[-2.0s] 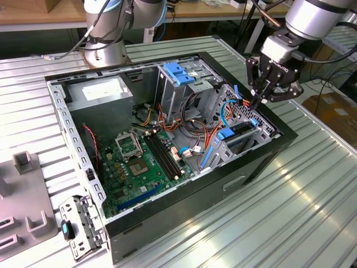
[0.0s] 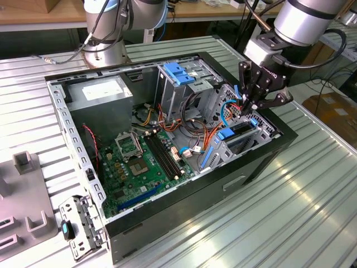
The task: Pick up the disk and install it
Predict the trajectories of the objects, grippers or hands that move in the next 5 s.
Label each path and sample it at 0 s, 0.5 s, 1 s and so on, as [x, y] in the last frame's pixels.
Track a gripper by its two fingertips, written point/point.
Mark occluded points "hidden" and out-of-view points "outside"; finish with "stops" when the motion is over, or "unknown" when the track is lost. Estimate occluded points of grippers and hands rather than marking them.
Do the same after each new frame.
gripper: [246, 109]/[248, 111] [245, 111]/[247, 113] [247, 113]/[249, 115] [247, 113]/[249, 115] [247, 113]/[249, 115] [246, 114]/[248, 116] [245, 115]/[247, 117] [246, 116]/[247, 118] stops

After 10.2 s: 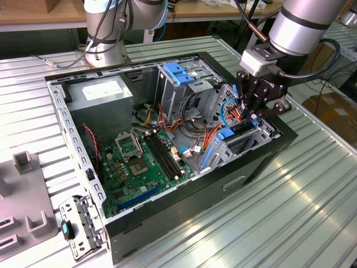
gripper: [245, 117]/[249, 121] [247, 119]/[247, 119] [247, 119]/[247, 119] [247, 119]/[247, 119] [247, 119]/[247, 119] [245, 119]/[246, 119] [243, 120]/[244, 120] [245, 118]/[245, 118] [248, 112]/[249, 112] [246, 112]/[246, 112] [248, 108]/[248, 108]

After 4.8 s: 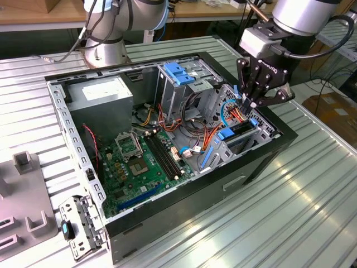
gripper: [247, 110]/[247, 110] [248, 105]/[249, 106] [247, 104]/[247, 104] [247, 104]/[247, 104] [247, 104]/[247, 104] [246, 103]/[247, 103] [244, 101]/[244, 101] [244, 102]/[244, 102] [240, 98]/[240, 98] [240, 97]/[241, 98] [238, 96]/[243, 99]

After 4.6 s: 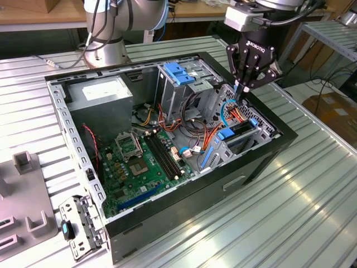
gripper: [241, 97]/[241, 98] [238, 96]/[243, 99] [238, 96]/[242, 99] [237, 98]/[241, 102] [237, 101]/[241, 105] [238, 105]/[240, 106] [239, 107]/[241, 108] [238, 107]/[241, 108] [238, 107]/[240, 108] [239, 107]/[241, 109] [241, 110]/[243, 111]

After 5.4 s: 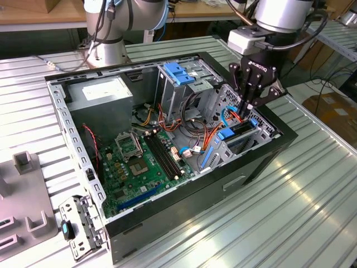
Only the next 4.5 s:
gripper: [243, 112]/[245, 114] [244, 114]/[246, 115] [240, 112]/[242, 114] [238, 112]/[240, 114] [240, 114]/[242, 116] [241, 116]/[243, 118] [240, 117]/[242, 119] stops

